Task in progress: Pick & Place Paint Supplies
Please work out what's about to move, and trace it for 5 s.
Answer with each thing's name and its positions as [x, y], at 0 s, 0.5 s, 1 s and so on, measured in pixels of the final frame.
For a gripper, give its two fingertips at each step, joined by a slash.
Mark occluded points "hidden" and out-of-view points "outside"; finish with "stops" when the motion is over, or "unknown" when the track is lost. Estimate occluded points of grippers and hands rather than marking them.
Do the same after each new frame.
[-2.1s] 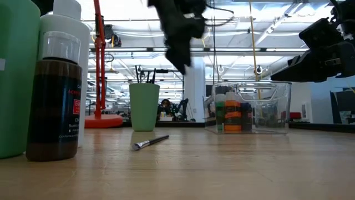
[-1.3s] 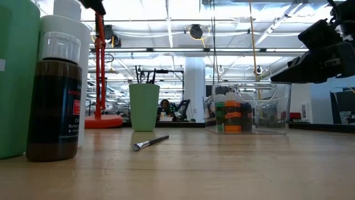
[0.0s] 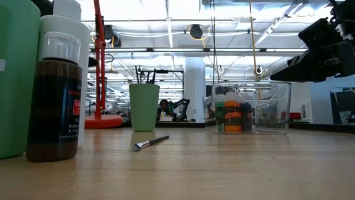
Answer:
robot's left gripper: [120, 61]/[120, 61] [122, 62]/[122, 62] [122, 62]/[122, 62] [123, 62]/[123, 62] [124, 63]/[124, 63] [125, 70]/[125, 70] [122, 82]/[122, 82] stops
robot's right gripper: [277, 79]/[277, 79] [277, 78]/[277, 78] [276, 76]/[276, 76] [271, 50]/[271, 50] outside/[256, 1] outside outside outside outside/[69, 21] outside/[69, 29] outside/[63, 19]

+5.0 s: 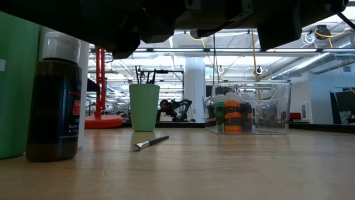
black paint bottle: hidden [4, 25] hidden [229, 1] [248, 65] [253, 94] [252, 105] [253, 108] [254, 110] [254, 111] [253, 113]
robot's right gripper: outside/[63, 19] outside outside outside [250, 41]/[252, 42] [250, 59]/[252, 60] [249, 66]/[249, 67] [252, 74]/[253, 75] [248, 72]/[247, 73] [250, 78]/[250, 78] [250, 78]/[250, 79]

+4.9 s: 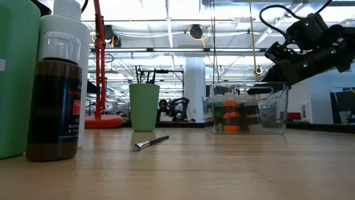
robot's left gripper: [121, 86]/[121, 85] [121, 86]/[121, 85] [119, 87]/[119, 87] [117, 88]/[117, 87] [120, 80]/[120, 79] [123, 10]/[122, 9] outside [138, 21]/[122, 10] [142, 52]/[99, 32] [137, 66]/[102, 55] [129, 70]/[93, 58]
robot's right gripper: [250, 78]/[250, 79] [245, 57]/[246, 61] outside outside outside [289, 32]/[289, 32] [292, 31]/[292, 31] [293, 38]/[293, 38] [294, 42]/[293, 42] stops

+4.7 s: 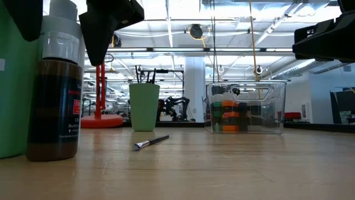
brown paint bottle: [55, 99] [55, 99] [69, 86] [97, 67] [195, 34] [220, 60] [220, 96] [219, 111] [219, 111] [222, 112] [228, 112]
robot's left gripper: [131, 69]/[95, 57] [121, 70]/[88, 59] [120, 69]/[101, 63] [137, 44]/[125, 37] outside [221, 43]/[223, 41] [223, 73]/[225, 72] [222, 84]/[224, 83] [222, 85]/[224, 85] [224, 89]/[226, 88] [226, 87]/[230, 86]

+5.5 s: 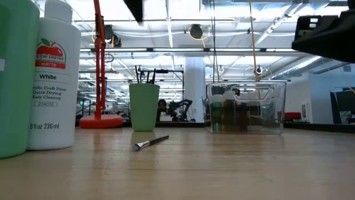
black-handled paintbrush: [150, 143] [150, 143] [150, 143] [150, 143] [150, 143] [150, 143] [150, 143] [150, 143] [156, 143] [162, 143] [164, 143]
robot's left gripper: [160, 34]/[161, 32] outside outside outside [120, 7]/[120, 6] outside [103, 8]/[103, 7] [102, 10]/[100, 8] [96, 8]/[94, 7] stops
robot's right gripper: [296, 43]/[295, 43] [282, 36]/[282, 36] [281, 37]/[281, 37] [281, 37]/[281, 37] [281, 38]/[281, 38] [281, 39]/[281, 39] [250, 29]/[250, 29] [174, 47]/[174, 47] [143, 116]/[143, 116] [174, 148]/[174, 148] [223, 143]/[223, 143]

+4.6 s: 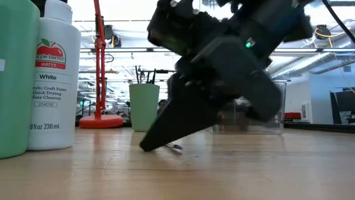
black-handled paintbrush: [164, 143] [164, 143] [164, 143] [159, 143] [155, 142] [150, 142] [150, 143] [150, 143] [150, 143] [150, 135] [153, 97]
robot's left gripper: [96, 8]/[94, 7] [96, 8]/[94, 7] [96, 8]/[94, 7] [95, 14]/[94, 13] [95, 14]/[93, 13] [95, 15]/[93, 14] [95, 20]/[93, 19] stops
robot's right gripper: [186, 152]/[186, 152] [227, 138]/[227, 138] [195, 81]/[195, 81] [186, 130]/[186, 130] [206, 135]/[206, 135] [214, 119]/[214, 119] [218, 83]/[215, 84] [214, 103]/[206, 103] [217, 128]/[211, 125] [213, 127]/[210, 126] [209, 96]/[209, 96]

